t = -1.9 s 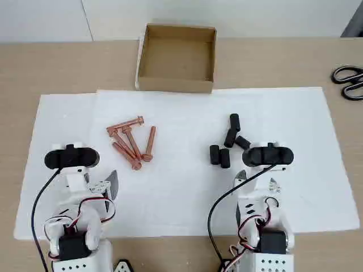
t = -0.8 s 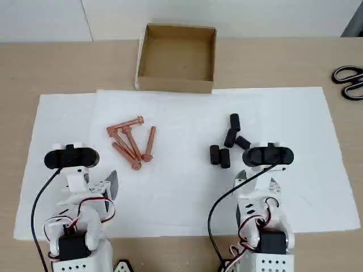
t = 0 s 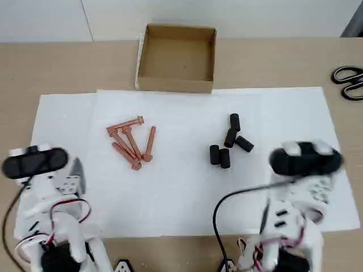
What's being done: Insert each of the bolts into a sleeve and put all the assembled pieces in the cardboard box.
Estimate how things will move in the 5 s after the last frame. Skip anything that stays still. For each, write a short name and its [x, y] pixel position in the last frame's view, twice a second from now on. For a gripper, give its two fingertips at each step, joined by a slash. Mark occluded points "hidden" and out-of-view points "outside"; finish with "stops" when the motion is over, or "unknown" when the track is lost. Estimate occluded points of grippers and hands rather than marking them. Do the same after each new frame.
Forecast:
black sleeve: [225, 158] [225, 158] [225, 158] [225, 158] [226, 158] [228, 157] [229, 160] [255, 138] [267, 149] stops
black sleeve: [214, 155] [214, 155] [214, 155] [214, 155] [209, 155] [200, 155] [196, 155] stops
left gripper: [50, 162]/[77, 157] [35, 142]/[61, 136] [67, 143]/[95, 140] [71, 149]/[99, 146] [73, 151]/[101, 149] [73, 152]/[101, 150] [74, 153]/[102, 151] [82, 147]/[109, 147] [107, 139]/[131, 140] [118, 138]/[141, 140] [129, 137]/[145, 139]
right gripper: [291, 151]/[318, 150] [358, 121]/[362, 142] [247, 143]/[271, 145] [223, 154]/[245, 152] [214, 157]/[235, 154] [215, 156]/[236, 153] [223, 159]/[234, 157] [249, 136]/[261, 136] [261, 146]/[273, 147] stops

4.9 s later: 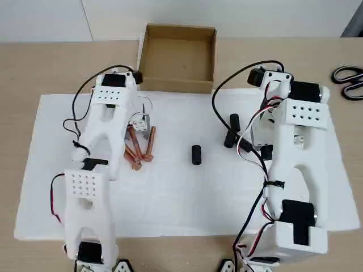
copper-coloured bolt: [135, 142] [134, 142] [139, 122] [142, 108] [146, 94] [158, 100] [173, 108] [189, 118] [192, 126] [193, 126] [192, 129]
copper-coloured bolt: [127, 156] [117, 162] [117, 162] [117, 162] [117, 162] hidden hidden [117, 162] stops
black sleeve: [267, 150] [267, 150] [267, 150] hidden hidden hidden [222, 155] [206, 154] [202, 155] stops
left gripper: [128, 137]/[147, 139] [132, 136]/[139, 138] [136, 116]/[143, 116] [139, 104]/[148, 105] [142, 92]/[154, 94] [155, 99]/[167, 100] [170, 105]/[182, 107] [186, 117]/[197, 116] [190, 126]/[200, 125] [190, 127]/[201, 125] [189, 129]/[200, 128]
right gripper: [261, 147]/[273, 148] [261, 147]/[273, 148] [261, 147]/[273, 148] [255, 152]/[268, 151] [250, 156]/[262, 153] [232, 154]/[245, 151] [214, 152]/[227, 149] [200, 153]/[212, 149] [196, 155]/[208, 150] stops

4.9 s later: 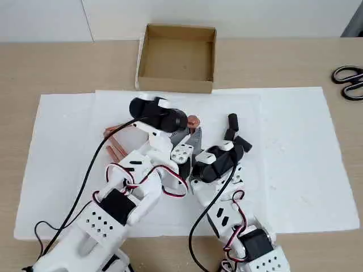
copper-coloured bolt: [192, 129] [193, 133] [193, 135] [193, 135] [195, 140] [197, 145] [197, 149] [196, 153] [207, 150] [225, 142] [242, 135]
black sleeve: [200, 156] [200, 156] [200, 156] [200, 156] [200, 156] [200, 157] [200, 157] [199, 158] [208, 155] [224, 149] [239, 143]
left gripper: [189, 128]/[200, 127] [190, 132]/[201, 132] [190, 134]/[201, 134] [190, 134]/[201, 134] [192, 138]/[202, 140] [193, 143]/[204, 147] [192, 142]/[204, 150] [192, 141]/[205, 154] [153, 144]/[168, 151] [89, 150]/[106, 144] [24, 155]/[45, 137]
right gripper: [194, 156]/[206, 151] [194, 156]/[206, 151] [194, 156]/[206, 151] [194, 156]/[206, 151] [194, 156]/[207, 151] [194, 156]/[207, 151] [194, 157]/[207, 152] [194, 157]/[207, 152] [203, 151]/[216, 147] [218, 141]/[232, 140] [233, 131]/[247, 133]

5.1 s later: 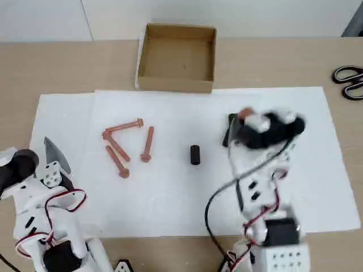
copper-coloured bolt: [246, 122] hidden [191, 57] hidden hidden [189, 65] stops
black sleeve: [243, 131] hidden hidden hidden hidden [189, 72] [189, 72] [189, 72] [189, 72] [189, 72] hidden
left gripper: [24, 155]/[45, 137] [29, 156]/[49, 139] [36, 161]/[54, 146] [40, 160]/[58, 146] [48, 156]/[72, 145] [59, 140]/[86, 132] [84, 124]/[107, 113] [106, 123]/[126, 110] [110, 131]/[130, 122] [111, 135]/[132, 129] [111, 143]/[135, 138]
right gripper: [235, 120]/[251, 121] [210, 20]/[222, 19] [190, 55]/[201, 53] [184, 65]/[198, 62] [185, 61]/[202, 57] [198, 59]/[217, 56] [225, 66]/[246, 65] [248, 78]/[270, 79] [246, 95]/[268, 97] [220, 118]/[244, 117] [191, 137]/[216, 132]

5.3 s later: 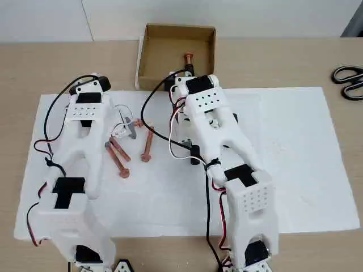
copper-coloured bolt: [117, 146] [117, 146] [118, 146] [121, 144] [126, 143] [127, 138] [123, 125] [130, 109] [133, 111] [131, 114] [131, 114]
black sleeve: [195, 155] [195, 155] [195, 155] [195, 155] [195, 155] [195, 155] [204, 137] hidden hidden hidden hidden
left gripper: [108, 145]/[135, 138] [108, 143]/[135, 136] [109, 147]/[132, 141] [115, 144]/[131, 139] [122, 144]/[132, 141] [124, 139]/[132, 138] [119, 127]/[127, 127] [125, 115]/[135, 115] [128, 116]/[138, 117] stops
right gripper: [185, 145]/[209, 139] [184, 154]/[206, 148] [188, 155]/[200, 152] [189, 155]/[200, 151] [189, 155]/[200, 151] [189, 154]/[201, 150] [198, 136]/[209, 132] [219, 129]/[232, 125] [221, 136]/[235, 132] [217, 137]/[230, 133] [216, 132]/[229, 128]

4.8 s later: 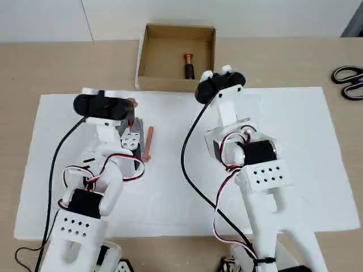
copper-coloured bolt: [131, 114] [131, 114] [130, 114] [132, 111] [150, 109] [169, 109] [178, 123] [185, 128] [183, 133] [185, 138] [185, 142]
black sleeve: hidden hidden [225, 143] [209, 151] [197, 156] [189, 159] [190, 159] stops
left gripper: [126, 118]/[138, 118] [126, 118]/[137, 117] [126, 118]/[137, 117] [128, 115]/[139, 113] [146, 113]/[157, 112] [166, 114]/[176, 113] [175, 126]/[185, 126] [182, 131]/[192, 131] [180, 136]/[190, 137] [181, 141]/[191, 142] [182, 143]/[192, 145]
right gripper: [216, 133]/[229, 129] [216, 131]/[230, 127] [218, 137]/[231, 134] [201, 148]/[215, 145] [189, 153]/[203, 149] [180, 158]/[194, 152] [183, 158]/[195, 152] stops

